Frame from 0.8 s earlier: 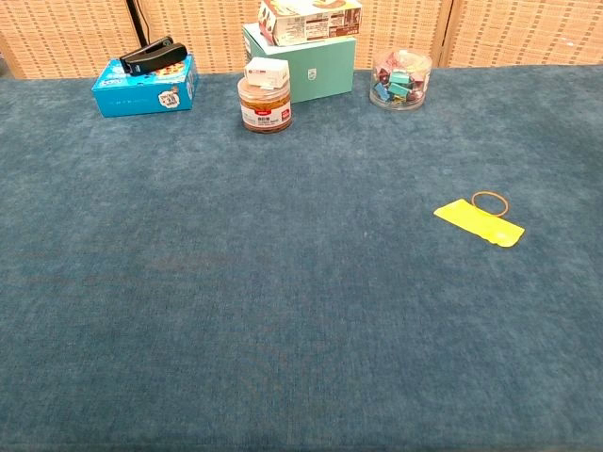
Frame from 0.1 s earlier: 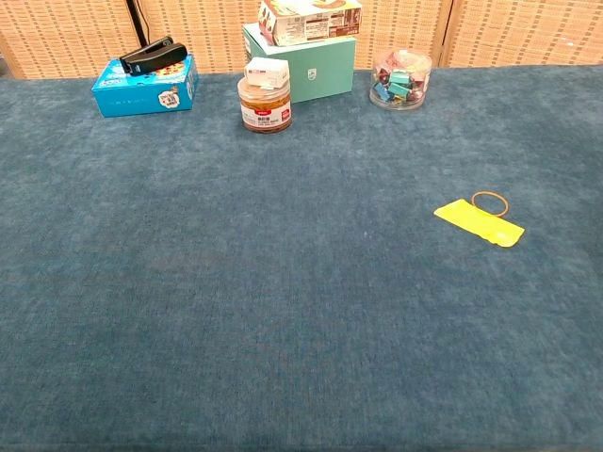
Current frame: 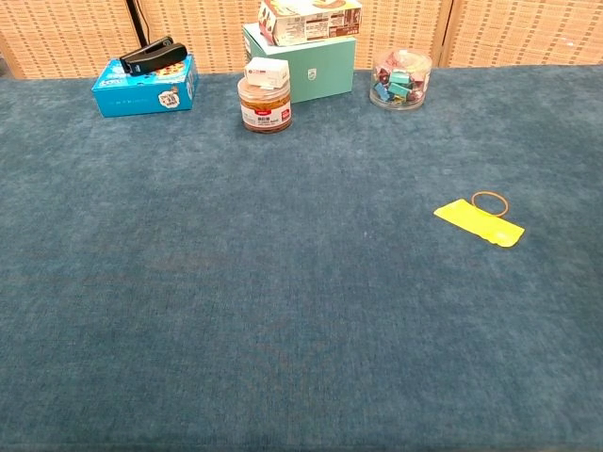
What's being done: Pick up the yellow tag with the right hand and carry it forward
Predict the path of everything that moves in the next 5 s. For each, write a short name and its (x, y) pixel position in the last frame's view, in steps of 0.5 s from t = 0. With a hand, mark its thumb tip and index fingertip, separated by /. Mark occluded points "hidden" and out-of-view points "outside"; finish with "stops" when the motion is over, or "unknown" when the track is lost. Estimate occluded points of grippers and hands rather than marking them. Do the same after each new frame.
yellow tag: (480, 222) (480, 222) (480, 222) (480, 222) (474, 220) (469, 218) (468, 217) (467, 218) (464, 216) (454, 211) (395, 101)
black and white robot hand: outside outside (530, 239)/(445, 154) (519, 240)/(437, 162) (500, 226)/(422, 146) (487, 214)/(418, 146) (481, 213)/(437, 170) (481, 220)/(470, 202) (471, 210)/(466, 200) (449, 197)/(446, 194) (392, 77)/(388, 72)

